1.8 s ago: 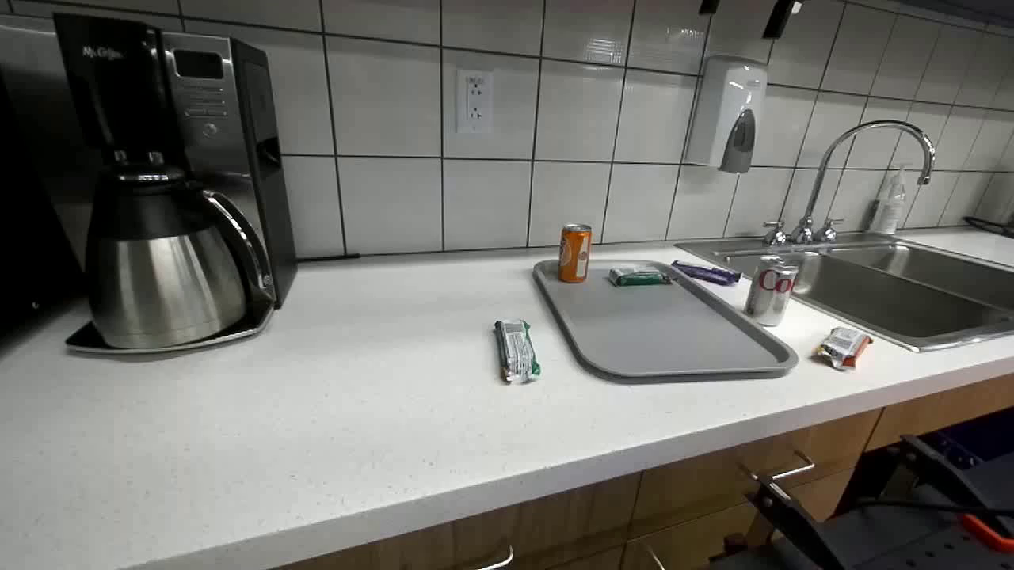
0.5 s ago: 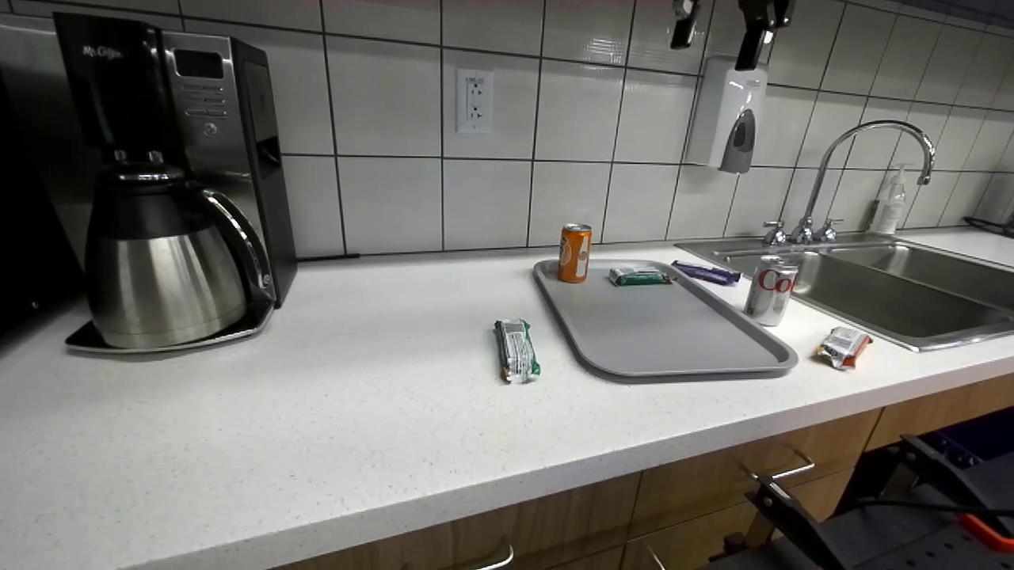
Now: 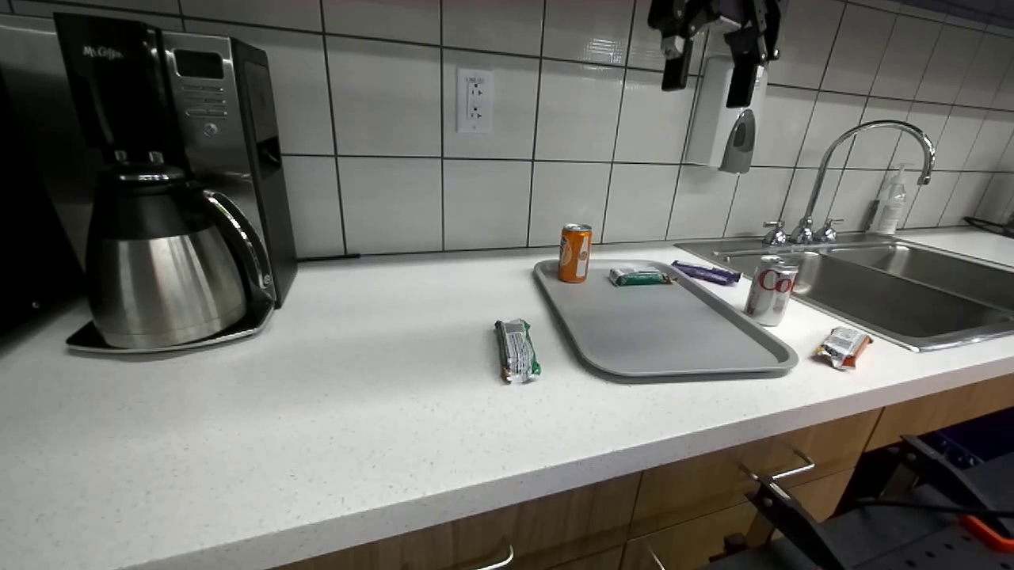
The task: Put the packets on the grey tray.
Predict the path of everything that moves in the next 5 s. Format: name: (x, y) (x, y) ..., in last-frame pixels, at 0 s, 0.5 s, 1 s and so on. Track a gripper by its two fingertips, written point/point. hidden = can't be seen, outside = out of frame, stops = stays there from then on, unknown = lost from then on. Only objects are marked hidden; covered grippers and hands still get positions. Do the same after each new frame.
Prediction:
gripper: (732, 106)/(677, 91) (709, 156)/(655, 149) (656, 198)/(597, 198) (612, 233)/(550, 238) (586, 263)/(523, 270) (562, 293)/(500, 302) (552, 312)/(492, 321) (542, 323)/(483, 333) (540, 335)/(481, 347) (534, 340)/(487, 350) (521, 344)/(498, 349)

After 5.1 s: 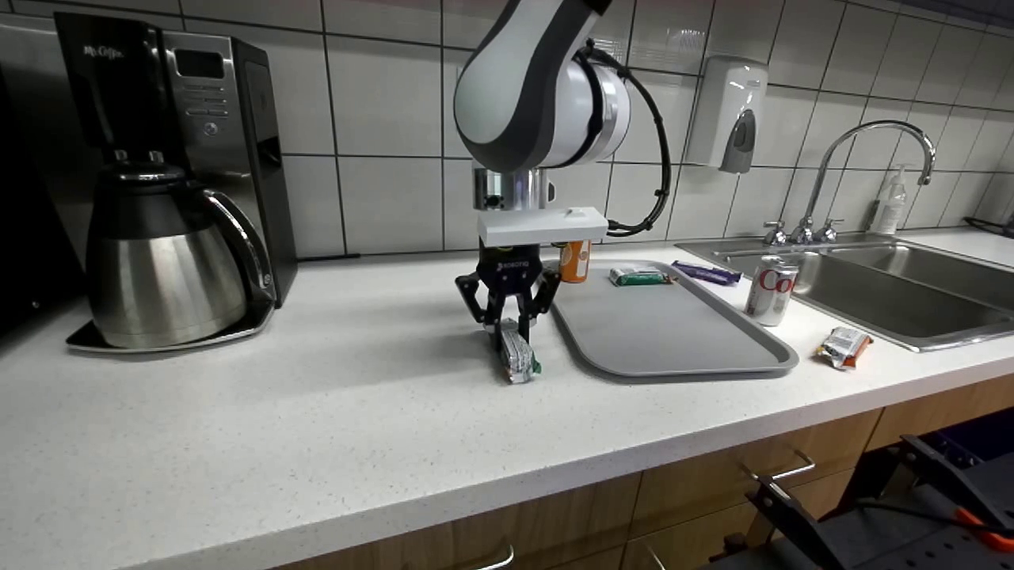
green and silver snack packet: (515, 350) (520, 325) (556, 283) (593, 282) (623, 295) (642, 315) (650, 332) (647, 337) stops
gripper: (521, 344)/(498, 348) (529, 321)/(505, 325) (563, 280)/(539, 283) (602, 276)/(578, 279) (634, 290)/(612, 293) (651, 313)/(629, 317) (656, 326)/(634, 330) (663, 322)/(627, 329) (668, 272)/(611, 279) (695, 236)/(632, 238) (747, 230)/(672, 229)

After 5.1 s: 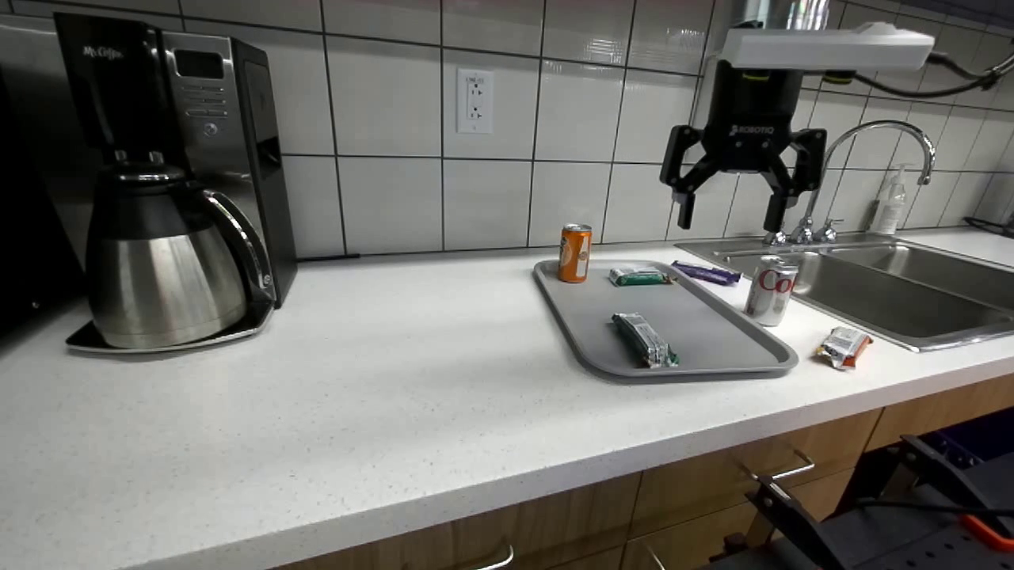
gripper: (767, 229)/(688, 228) (840, 221)/(752, 217) (916, 225)/(821, 219) (938, 232)/(841, 226) (938, 232)/(841, 226) (933, 241)/(839, 232) (916, 260)/(829, 247) (903, 277)/(823, 263) (899, 297)/(822, 282) (895, 317)/(819, 301) (894, 330)/(820, 314)

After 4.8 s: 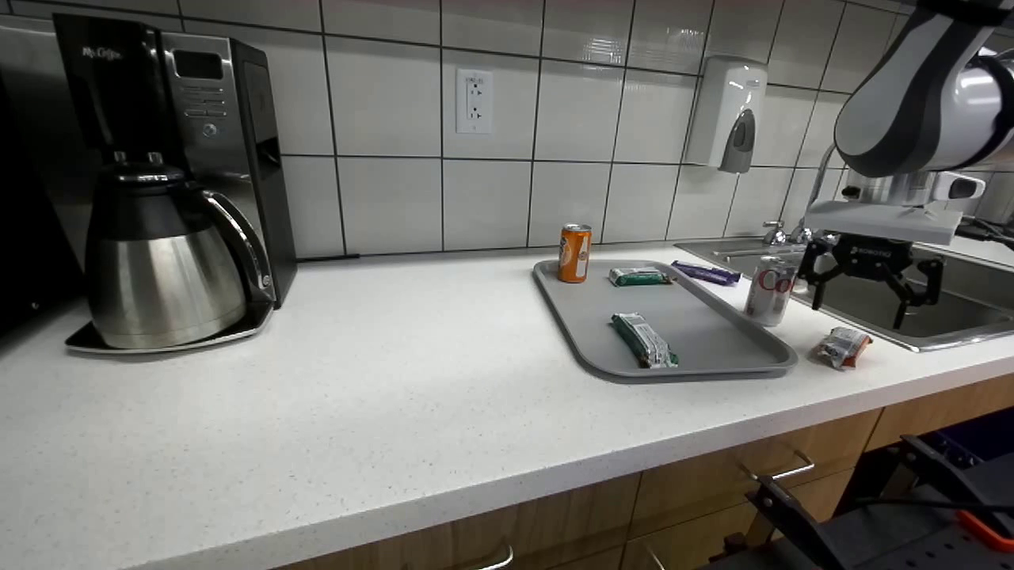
orange and white snack packet: (843, 347) (843, 347) (843, 347) (843, 347) (843, 347) (841, 346) (834, 336) (826, 321) (798, 320) (767, 322) (742, 328)
gripper: (894, 325)/(819, 309) (892, 338)/(818, 322) (885, 347)/(811, 332) (887, 351)/(813, 337) (881, 352)/(811, 337) (860, 353)/(826, 346) (852, 339)/(819, 331) (845, 325)/(810, 317) (815, 325)/(780, 318) (786, 324)/(752, 318) (757, 329)/(725, 324)

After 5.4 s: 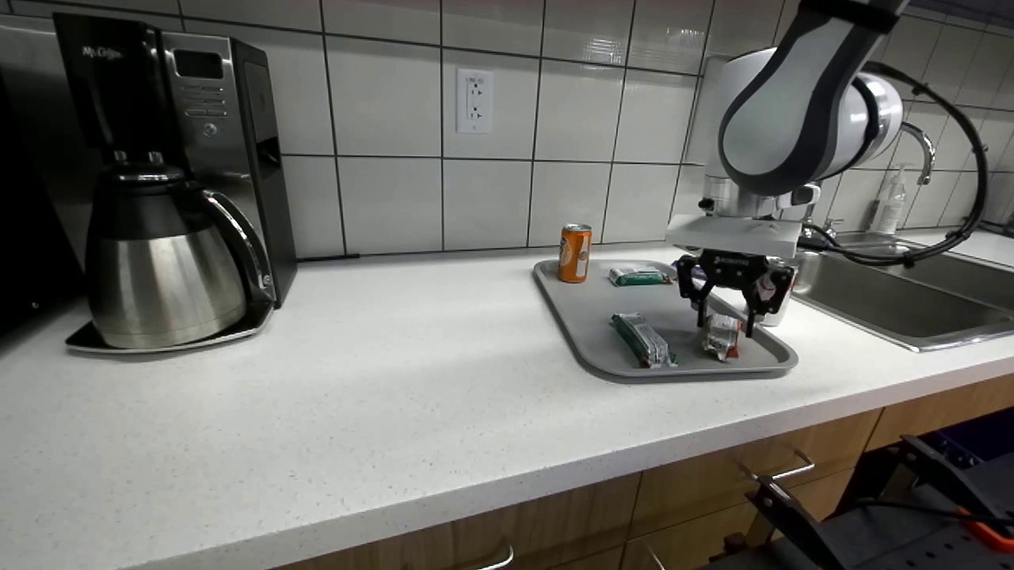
gripper: (747, 333)/(703, 325) (762, 310)/(697, 301) (764, 256)/(701, 248) (771, 220)/(713, 210) (781, 220)/(728, 210) (774, 229)/(725, 218) (757, 241)/(715, 228) (737, 247)/(703, 232) (725, 262)/(697, 247) (720, 273)/(697, 257) (716, 278)/(698, 262)

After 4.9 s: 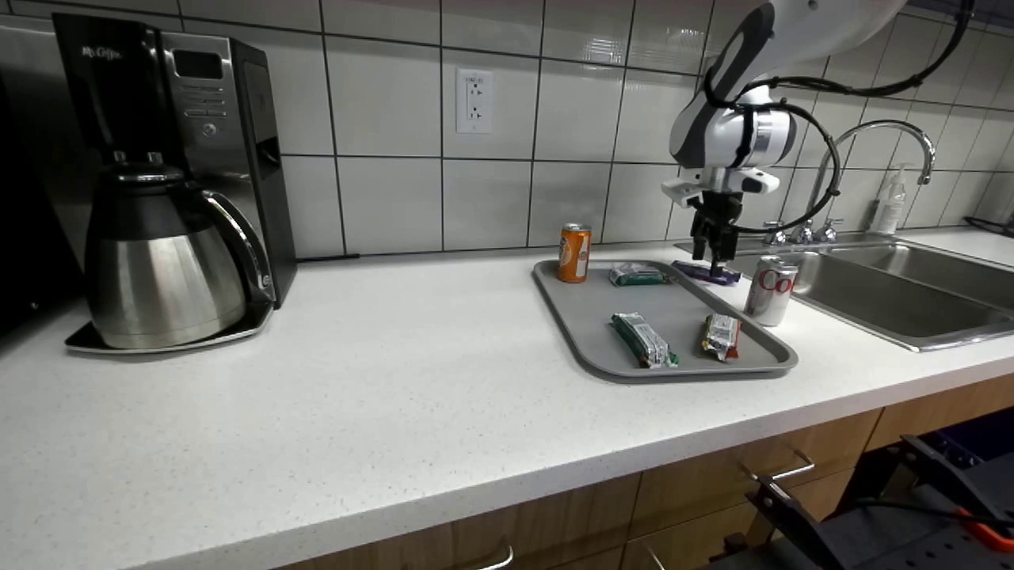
purple snack packet: (707, 272) (707, 272) (706, 272) (704, 271) (705, 267) (709, 251) (704, 243) (680, 251) (665, 267) (668, 284) (671, 301)
gripper: (717, 277)/(698, 261) (712, 279)/(698, 263) (709, 280)/(700, 267) (705, 275)/(702, 271) (706, 274)/(703, 269) (714, 256)/(710, 251) (708, 247)/(702, 242) (685, 254)/(678, 250) (669, 273)/(659, 269) (675, 290)/(665, 286) (687, 296)/(668, 288)

